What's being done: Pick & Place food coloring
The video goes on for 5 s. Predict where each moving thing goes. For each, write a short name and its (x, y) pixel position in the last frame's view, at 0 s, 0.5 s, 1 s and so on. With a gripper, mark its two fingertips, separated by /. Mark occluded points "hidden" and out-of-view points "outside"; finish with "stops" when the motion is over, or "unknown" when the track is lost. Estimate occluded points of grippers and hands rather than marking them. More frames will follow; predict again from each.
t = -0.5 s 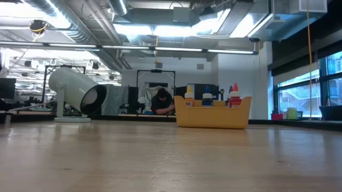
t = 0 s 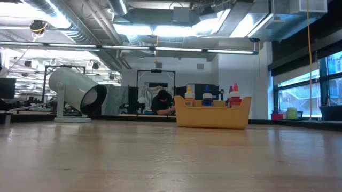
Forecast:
pink-capped food coloring bottle: hidden hidden hidden hidden (222, 40) (227, 76) (223, 86) (219, 95) (217, 103) (216, 105) (215, 106)
robot's right gripper: outside outside outside outside (242, 35)/(240, 38) (239, 71)/(237, 73) (229, 82)/(226, 82) (227, 86)/(225, 86) (226, 91)/(224, 91) (226, 96)/(223, 95) (228, 90)/(225, 88)

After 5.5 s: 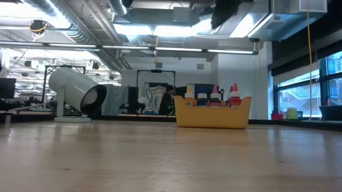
robot's left gripper: outside (131, 1)/outside (109, 24)/(103, 7) (105, 32)/(97, 16) (104, 30)/(96, 15) (94, 32)/(86, 16) (95, 40)/(88, 25) stops
robot's right gripper: (212, 29)/(213, 32) outside/(256, 10) outside outside outside/(300, 5) (314, 1)/(294, 14) (310, 13)/(292, 25) (310, 26)/(292, 37) stops

